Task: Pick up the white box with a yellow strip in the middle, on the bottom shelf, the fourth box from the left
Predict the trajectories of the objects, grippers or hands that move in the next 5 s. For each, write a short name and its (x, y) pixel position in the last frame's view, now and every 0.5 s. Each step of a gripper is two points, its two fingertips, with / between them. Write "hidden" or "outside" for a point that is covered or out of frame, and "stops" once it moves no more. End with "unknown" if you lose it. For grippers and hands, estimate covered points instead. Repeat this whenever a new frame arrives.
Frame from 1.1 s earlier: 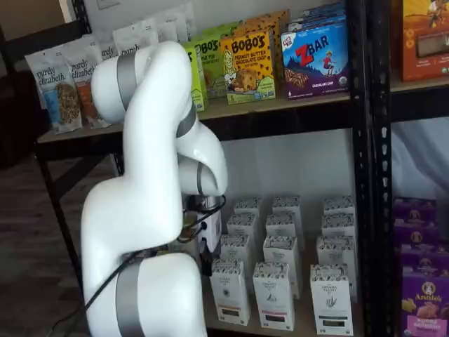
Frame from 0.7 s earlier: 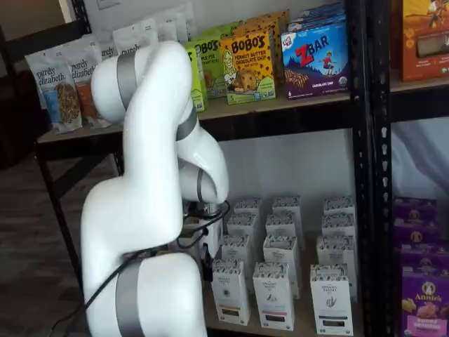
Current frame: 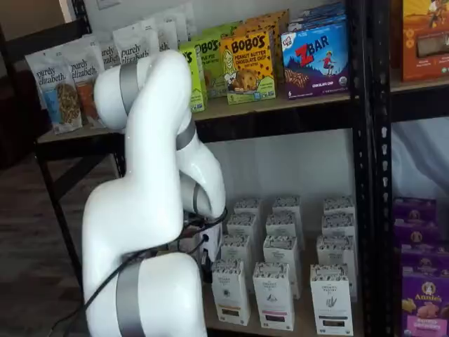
gripper: (208, 275)/(216, 252) (213, 271)/(220, 250) (217, 269)/(224, 248) (222, 268)/(228, 248) (227, 270)/(233, 250) (229, 273)/(235, 254) (228, 277)/(234, 258) (228, 277)/(233, 260) stops

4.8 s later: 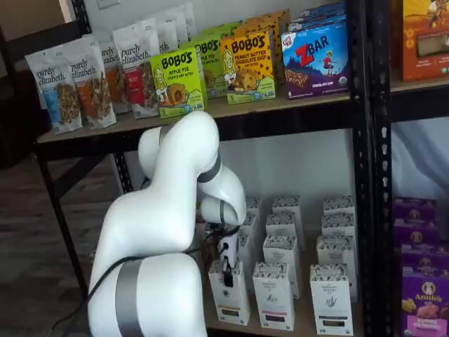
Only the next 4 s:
white box with yellow strip: (230, 292) (230, 292) (230, 293) (228, 295) (225, 298) (221, 303) (215, 308) (212, 312) (209, 315)
gripper: (229, 277)/(233, 261) (229, 275)/(233, 264) (230, 276)/(233, 265) (227, 276)/(231, 265) (223, 279)/(226, 268) (217, 284)/(221, 272) (211, 289)/(215, 275) (206, 291)/(211, 277) (204, 294)/(209, 279)

